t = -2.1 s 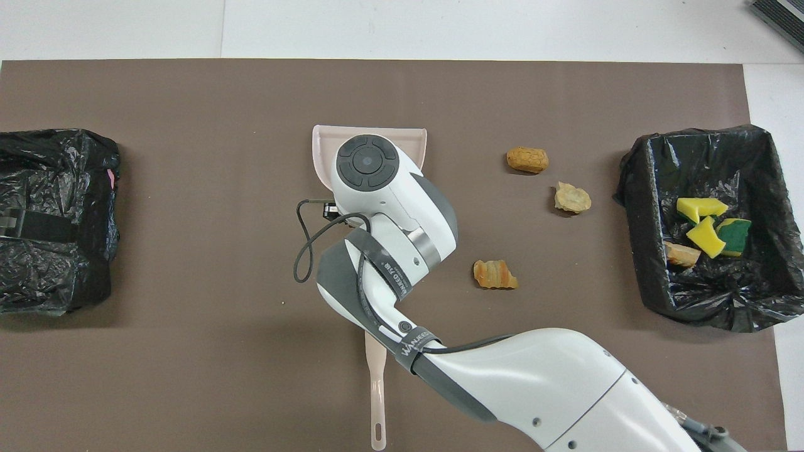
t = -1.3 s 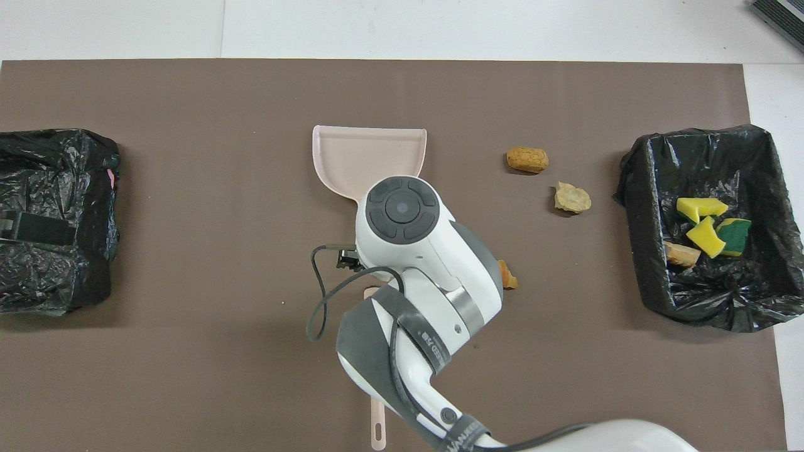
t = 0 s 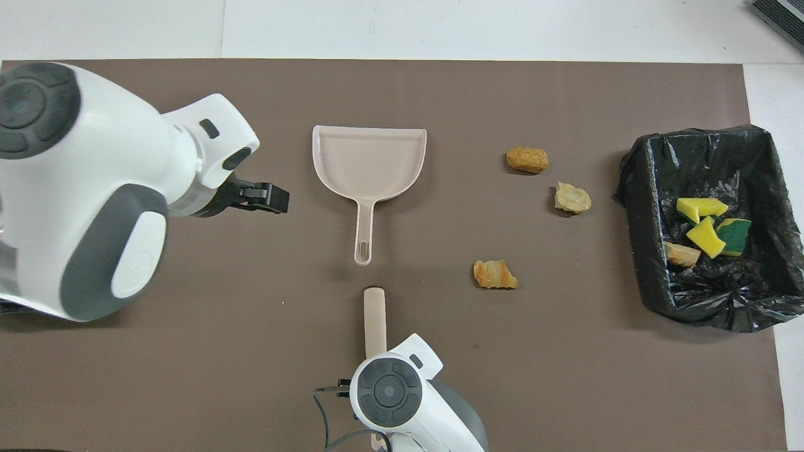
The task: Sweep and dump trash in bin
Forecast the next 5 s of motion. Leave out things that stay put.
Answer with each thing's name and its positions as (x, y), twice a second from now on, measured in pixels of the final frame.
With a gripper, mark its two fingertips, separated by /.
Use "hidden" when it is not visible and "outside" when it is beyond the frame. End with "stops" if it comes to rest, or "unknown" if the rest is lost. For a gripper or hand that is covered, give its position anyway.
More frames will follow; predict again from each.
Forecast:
pink dustpan: (369, 178) (369, 178) (369, 178) (369, 178) (377, 178) (361, 200) (323, 239) (335, 274) (352, 281) stops
beige hand brush: (376, 364) (376, 363) (453, 328) (515, 304) (589, 261) (590, 244) (539, 254) (508, 240) (574, 193) (593, 186) (524, 217)
brown nugget: (528, 159) (528, 159) (528, 159) (528, 159) (528, 159) (528, 159) (528, 159) (528, 159) (528, 159) (528, 159) (470, 183)
pale yellow food piece: (572, 197) (572, 197) (572, 197) (572, 197) (572, 197) (544, 202) (494, 211) (456, 218) (442, 224) (444, 222) (439, 230)
robot's left gripper: (317, 208)/(262, 200) (397, 226)/(349, 221) (400, 243)/(355, 237) (391, 247)/(355, 242) (355, 243)/(340, 237) (260, 250)/(248, 237) (222, 300)/(215, 283) (255, 321)/(250, 305) (271, 325)/(265, 309) (277, 320)/(271, 305) (278, 321)/(272, 305)
robot's right gripper: (393, 389)/(367, 388) (389, 382)/(376, 381) (465, 357)/(451, 353) (560, 316)/(546, 314) (627, 265)/(613, 266) (610, 256)/(597, 258) (539, 273)/(528, 278) (500, 276)/(488, 281) (587, 213)/(574, 217) (584, 207)/(572, 212) (538, 230)/(527, 236)

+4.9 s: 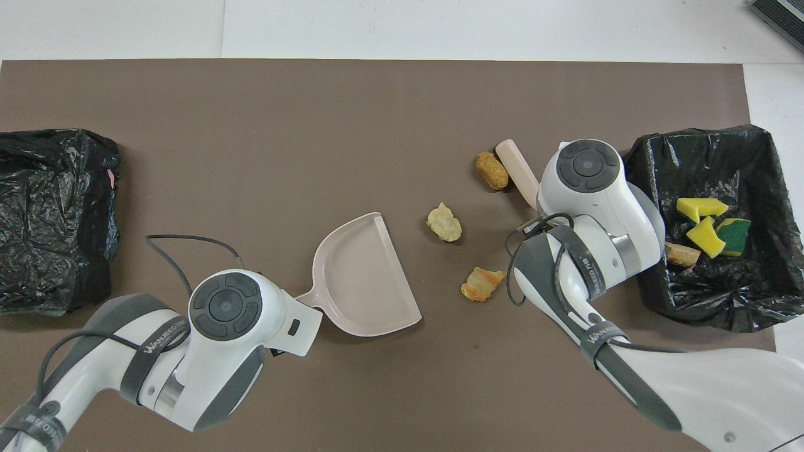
pink dustpan: (356, 276) (356, 275) (356, 275) (356, 275) (356, 275) (356, 275) (354, 274) (352, 273) (344, 271) (329, 249) (311, 219)
beige hand brush: (544, 206) (471, 246) (423, 276) (458, 267) (521, 281) (534, 301) (469, 321) (433, 314) (408, 317) (406, 334) (412, 356)
brown nugget: (491, 169) (412, 218) (351, 272) (361, 286) (366, 293) (366, 293) (366, 293) (358, 291) (337, 287) (315, 266) (294, 236)
pale yellow food piece: (443, 222) (428, 250) (396, 291) (394, 293) (393, 294) (393, 294) (392, 293) (383, 292) (362, 288) (343, 264) (325, 233)
orange striped bread piece: (482, 284) hidden hidden hidden (482, 284) (482, 284) (451, 287) (407, 285) (383, 286) (365, 261) (350, 224)
robot's left gripper: (278, 321)/(272, 305) (278, 321)/(272, 305) (278, 321)/(272, 306) (278, 321)/(272, 306) (278, 321)/(272, 306) (278, 321)/(271, 305) (278, 321)/(271, 305) (277, 320)/(271, 305) (275, 319)/(267, 304) (282, 314)/(271, 301) (257, 285)/(243, 275)
robot's right gripper: (550, 222)/(539, 228) (489, 257)/(480, 265) (425, 301)/(414, 308) (475, 291)/(462, 295) (533, 308)/(518, 308) (526, 348)/(513, 346) (470, 344)/(458, 342) (426, 339)/(414, 341) (418, 343)/(406, 345) (449, 361)/(435, 361) (424, 399)/(410, 400)

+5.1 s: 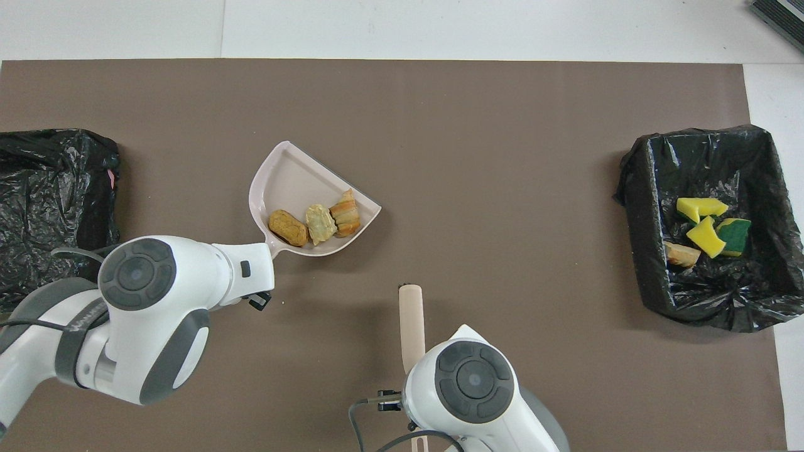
pink dustpan: (305, 210) (236, 173) (156, 152) (54, 148) (6, 194) (2, 246) (2, 258) hidden hidden (2, 191) (38, 164)
beige hand brush: (415, 363) (393, 373) (382, 375) stops
brown nugget: (288, 227) (222, 192) (146, 170) hidden hidden hidden hidden hidden (62, 176) (62, 176) hidden
pale yellow food piece: (319, 223) (255, 182) (181, 155) (66, 149) hidden hidden hidden hidden (9, 247) stops
orange striped bread piece: (345, 213) (280, 167) (206, 134) (89, 120) (15, 174) (1, 237) (3, 254) (17, 251) (41, 245) (48, 244) (48, 244)
robot's left gripper: (240, 273)/(225, 264) (180, 250)/(162, 243) (97, 235)/(77, 231) outside outside outside outside outside outside outside (38, 251)/(16, 240)
robot's right gripper: (421, 398)/(407, 399) (396, 401)/(383, 402) (395, 400)/(368, 402) (426, 372)/(373, 374) (482, 328)/(425, 337) (533, 294)/(475, 308) (547, 288)/(489, 300) (632, 257)/(574, 262) (726, 236)/(668, 242) (771, 229)/(708, 230) (750, 227)/(686, 228)

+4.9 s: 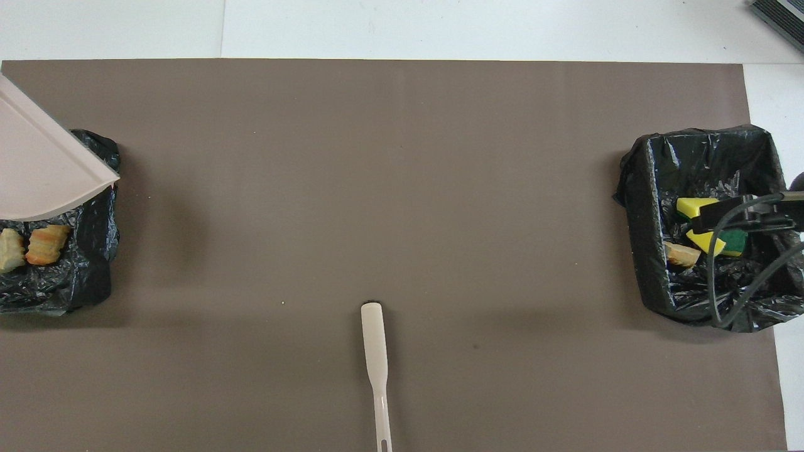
pink dustpan: (25, 166) (153, 166) (317, 183) (390, 195) (383, 208) stops
robot's left gripper: (3, 248)/outside (253, 255)/(232, 251) (363, 259)/(345, 257) (383, 272)/(367, 270) (387, 277)/(370, 277) (387, 266)/(344, 269) (297, 230)/(245, 240) (195, 236)/(140, 242) (123, 239)/(61, 241) (76, 255)/outside (73, 250)/outside

